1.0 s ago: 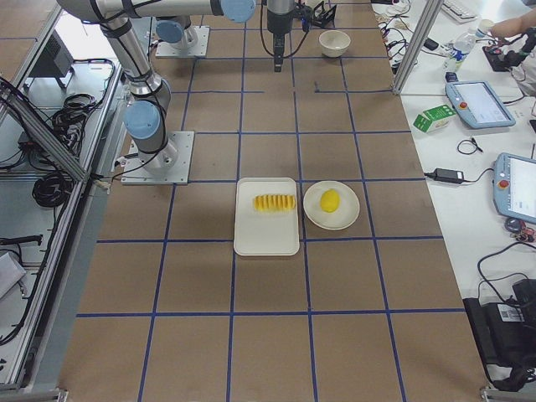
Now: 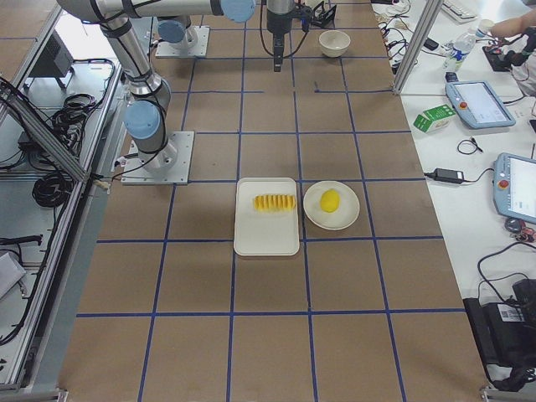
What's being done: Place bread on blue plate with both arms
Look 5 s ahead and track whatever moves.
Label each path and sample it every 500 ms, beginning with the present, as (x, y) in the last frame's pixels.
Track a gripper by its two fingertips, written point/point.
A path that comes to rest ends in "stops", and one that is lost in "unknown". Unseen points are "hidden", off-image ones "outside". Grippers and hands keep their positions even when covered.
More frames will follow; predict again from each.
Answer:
ridged yellow bread: (275, 203) (275, 203) (275, 203) (275, 203) (275, 203) (275, 203) (275, 203) (276, 198) (281, 187) (285, 176) (289, 160)
right gripper: (277, 72)/(277, 67) (277, 72)/(277, 67) (280, 106)/(280, 101) (284, 145)/(284, 138) (288, 183)/(288, 175) (285, 197)/(285, 189) (281, 209)/(282, 198) (281, 210)/(282, 199) (285, 196)/(287, 187) (290, 182)/(291, 174) (294, 165)/(295, 158)

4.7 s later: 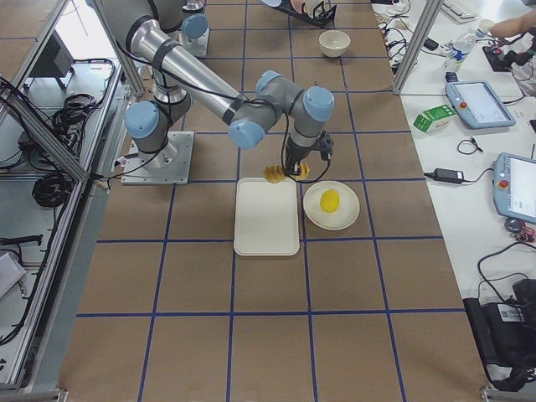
ridged yellow bread: (286, 173) (291, 153) (295, 133) (298, 100) (297, 85) (294, 79) (292, 77) (291, 80) (290, 84) stops
blue plate: (271, 1) hidden hidden (293, 81) (294, 86) stops
right gripper: (291, 178)/(292, 170) (296, 158)/(296, 151) (300, 137)/(300, 130) (302, 101)/(301, 95) (299, 87)/(299, 82) (297, 82)/(296, 77) (294, 79)/(294, 74) (293, 83)/(293, 78) (291, 86)/(291, 81) (292, 85)/(292, 79) (294, 80)/(294, 74)
left gripper: outside outside (288, 39)/(288, 36) (291, 72)/(291, 69) (292, 75)/(292, 71) outside outside outside outside outside outside

